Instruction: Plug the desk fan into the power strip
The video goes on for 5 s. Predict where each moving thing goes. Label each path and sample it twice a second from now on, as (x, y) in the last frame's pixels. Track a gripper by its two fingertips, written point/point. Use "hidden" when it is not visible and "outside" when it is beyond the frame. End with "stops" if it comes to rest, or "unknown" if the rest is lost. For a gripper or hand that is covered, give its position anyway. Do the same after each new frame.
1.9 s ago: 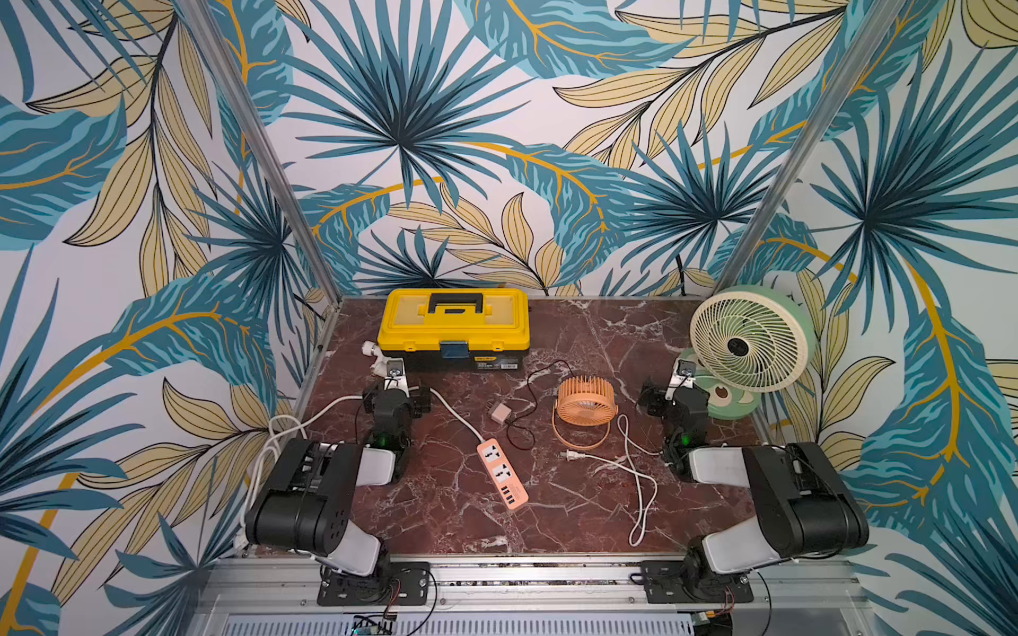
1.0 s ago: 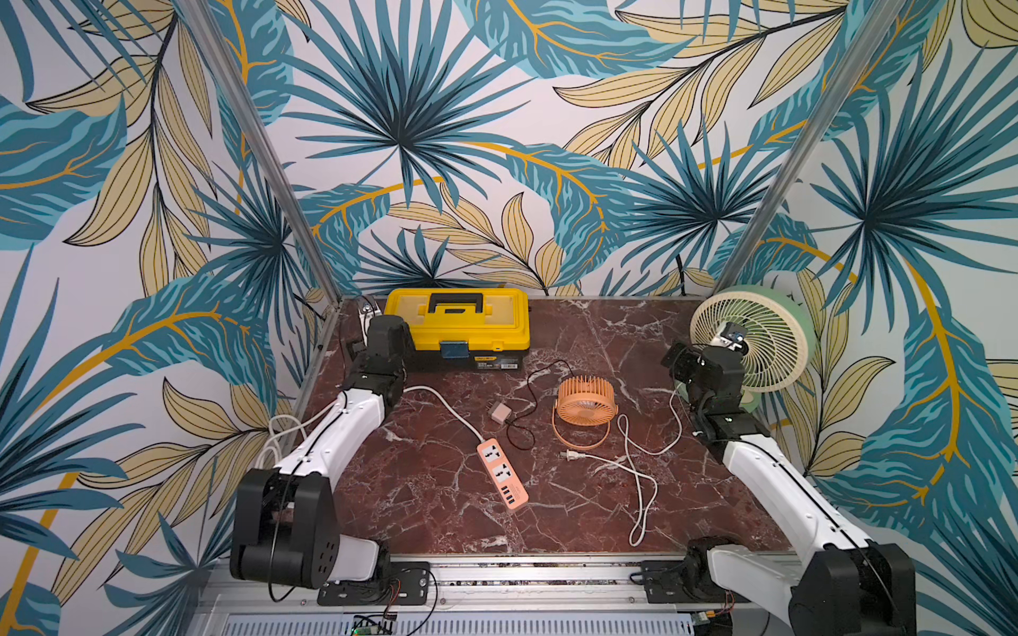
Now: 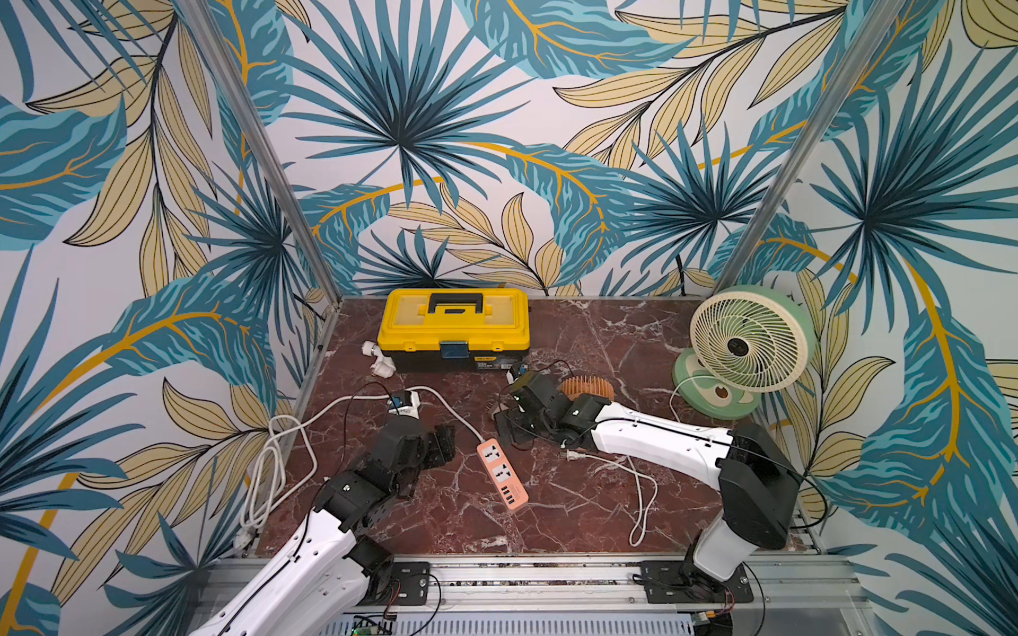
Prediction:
pink power adapter: (501, 413) hidden hidden hidden hidden (507, 388) (508, 400) (508, 412) (507, 418) stops
robot's left gripper: (424, 433)/(452, 428) (431, 437)/(454, 431) (432, 437)/(455, 430) (434, 441)/(456, 434) (434, 442)/(456, 435) (441, 427)/(468, 417) (470, 400)/(490, 389) (493, 404)/(507, 396) (498, 410)/(506, 406) stops
robot's right gripper: (496, 423)/(532, 410) (491, 416)/(518, 403) (494, 422)/(517, 408) (494, 420)/(515, 406) (495, 418)/(507, 409) (499, 401)/(512, 390) (510, 417)/(522, 404) (506, 427)/(516, 412) stops

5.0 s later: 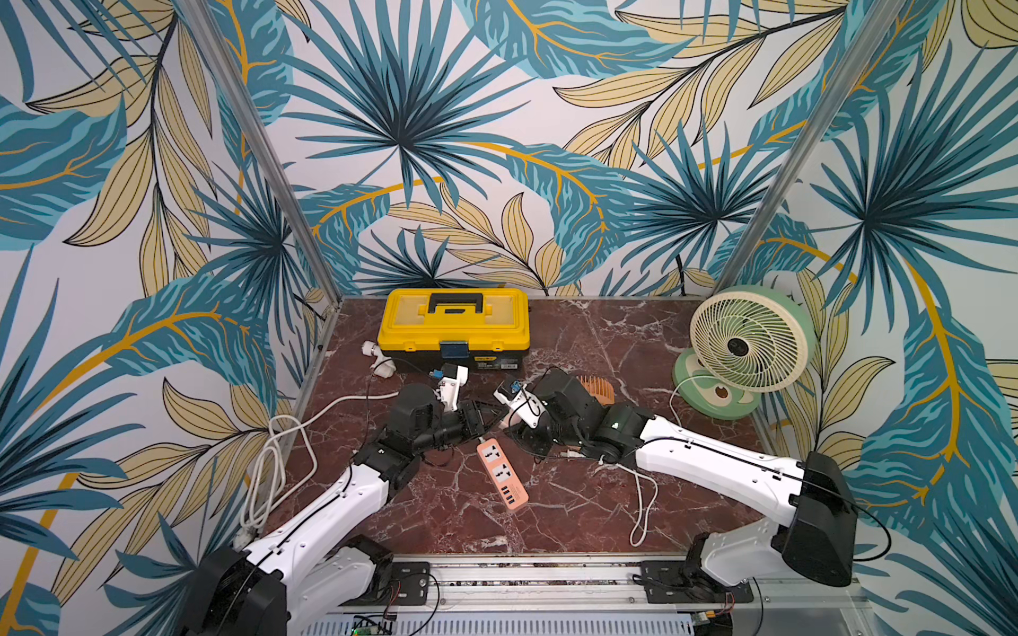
pink power adapter: (506, 421) (493, 400) (497, 382) (506, 374) (505, 377) (503, 378) (519, 405) (530, 436) hidden hidden (539, 431)
robot's left gripper: (501, 412)/(506, 409) (481, 395)/(486, 392) (484, 383)/(488, 378) (494, 379)/(497, 374) (493, 379)/(495, 375) (491, 378)/(493, 374) (465, 412)/(492, 403) (460, 491)/(484, 485) (471, 489)/(493, 482) (480, 496)/(507, 490) (485, 490)/(521, 484)
robot's right gripper: (506, 431)/(516, 415) (512, 398)/(552, 381) (507, 403)/(540, 404) (502, 383)/(516, 388) (508, 372)/(514, 378) (507, 373)/(511, 376) (518, 381)/(526, 382) (533, 434)/(543, 431) (507, 440)/(517, 435) (514, 431)/(524, 427) (538, 428)/(548, 424)

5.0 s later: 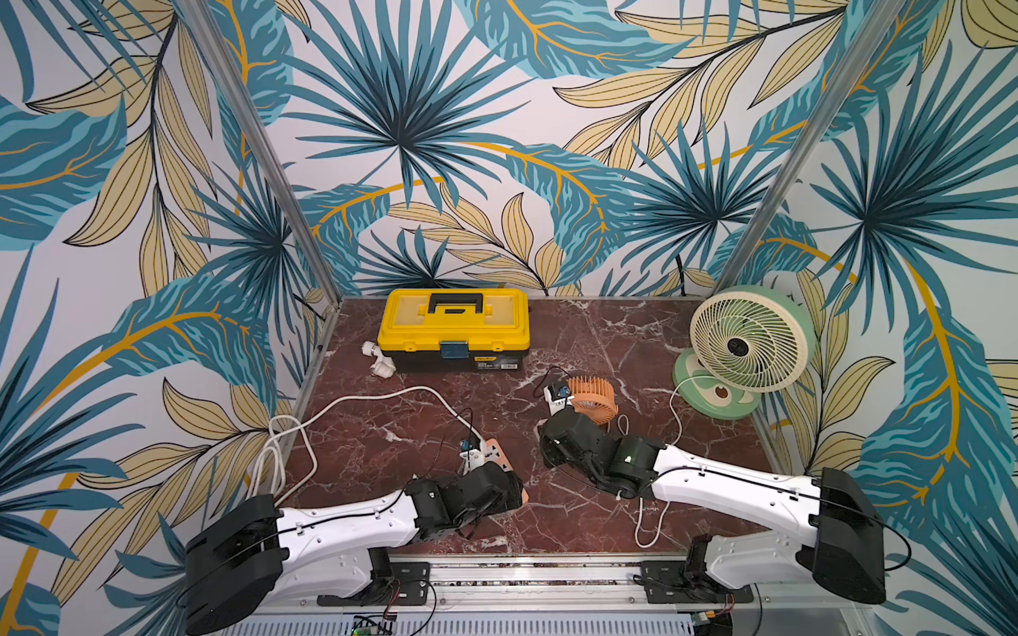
robot's left gripper: (485, 490)/(521, 483) (485, 485)/(522, 476) (495, 476)/(525, 473) (500, 468)/(525, 465) (494, 468)/(521, 463) (493, 478)/(515, 472) (484, 478)/(505, 472) (473, 482)/(500, 475) stops
robot's right gripper: (540, 428)/(550, 425) (552, 439)/(562, 435) (554, 436)/(565, 432) (544, 422)/(555, 419) (544, 420)/(555, 418) (522, 431)/(532, 427) (515, 428)/(525, 424) (504, 425)/(514, 420) stops

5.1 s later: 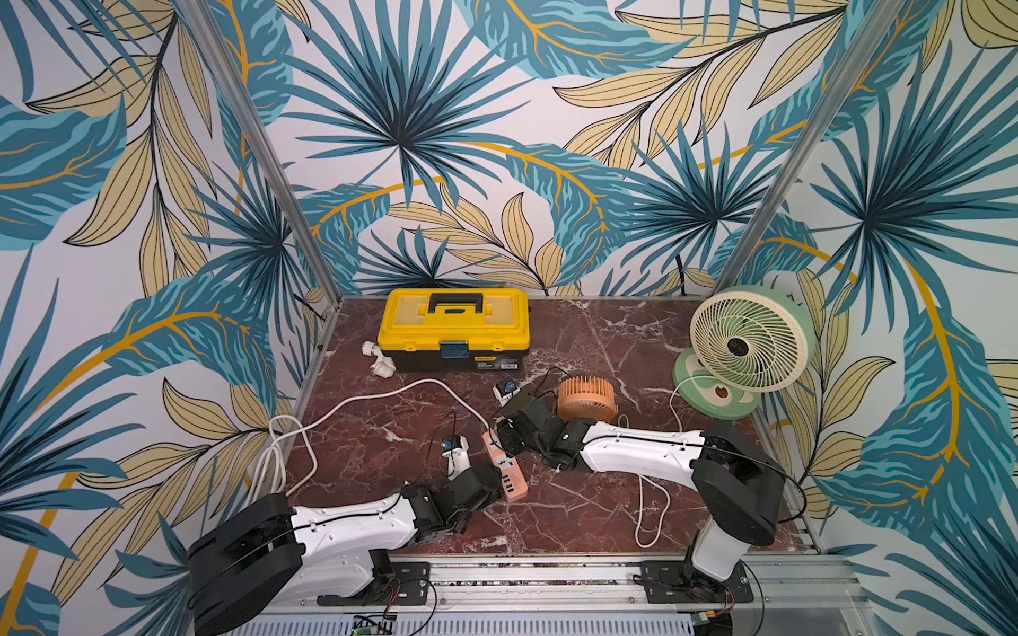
robot's left gripper: (472, 480)/(499, 472) (472, 479)/(498, 470) (459, 482)/(486, 473) (450, 484)/(478, 474) (448, 488)/(476, 479) (453, 488)/(480, 479) (453, 487)/(482, 479) (455, 478)/(485, 470) (470, 474)/(498, 473) (484, 475)/(510, 477) (491, 470)/(517, 473)
robot's right gripper: (499, 426)/(508, 421) (496, 429)/(506, 423) (494, 431)/(504, 425) (492, 432)/(501, 427) (490, 432)/(500, 427) (489, 431)/(499, 426) (493, 443)/(507, 436) (502, 446)/(537, 430) (577, 469)/(613, 460) (590, 464)/(617, 468) (598, 461)/(618, 471)

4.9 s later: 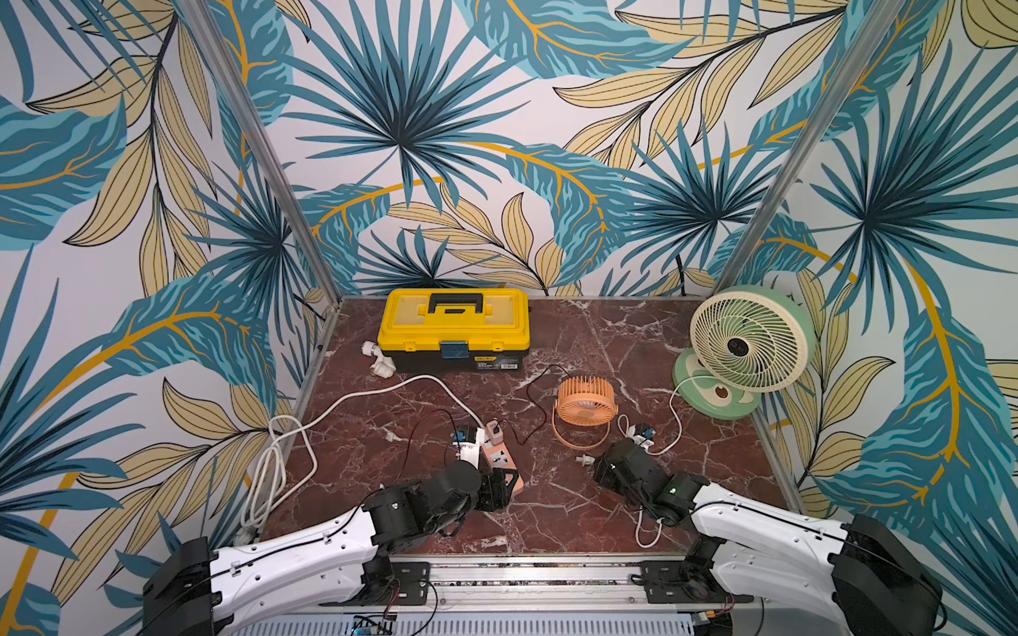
white fan plug: (584, 460) (590, 452) (596, 456) (594, 452) (595, 452) (595, 452) (597, 451) (603, 451) stops
robot's right gripper: (596, 461)/(617, 470) (604, 446)/(615, 459) (611, 450)/(614, 455) (619, 457)/(619, 457) (631, 445)/(654, 459) (634, 456)/(650, 471) (636, 453)/(648, 470) (641, 455)/(643, 458) (640, 440)/(640, 440) (622, 436)/(634, 450) (619, 439)/(628, 455)

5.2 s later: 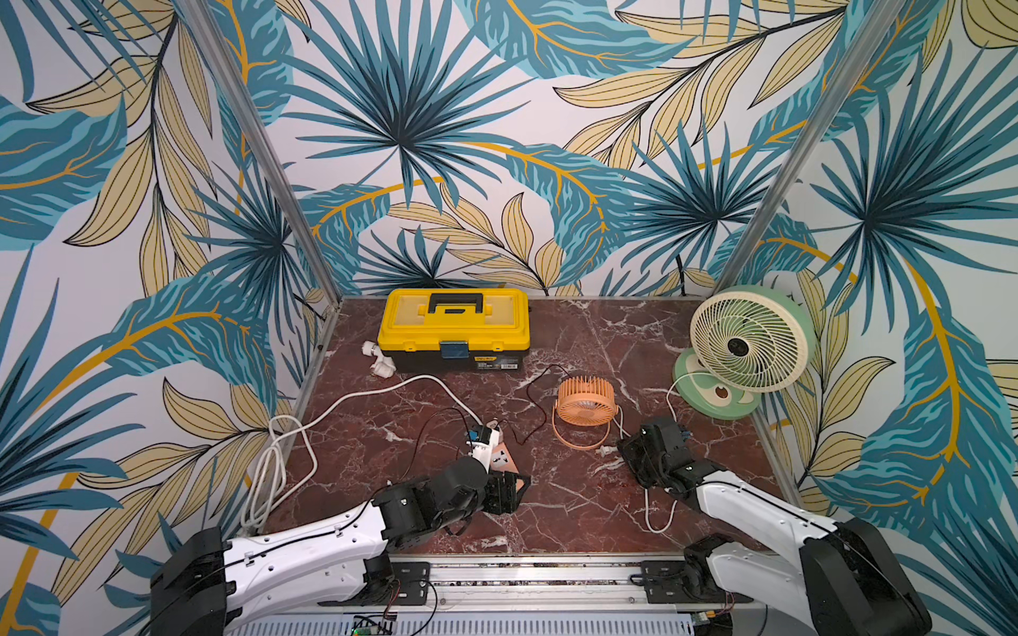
white fan plug: (608, 450) (611, 453) (617, 436) (599, 436) (573, 441) (558, 442) stops
robot's left gripper: (503, 473)/(529, 479) (503, 473)/(529, 480) (510, 473)/(536, 482) (537, 460)/(561, 471) (548, 455)/(570, 471) (555, 448)/(576, 468) (540, 435)/(567, 457) (545, 438)/(566, 455) (548, 441)/(565, 456) (547, 441)/(563, 454) (548, 442)/(556, 448)
robot's right gripper: (619, 441)/(627, 456) (621, 444)/(622, 446) (628, 424)/(629, 425) (610, 417)/(611, 417) (581, 425)/(582, 425) (565, 426)/(566, 426) (567, 424)/(567, 424) (565, 427)/(566, 427) (563, 429)/(563, 429) stops

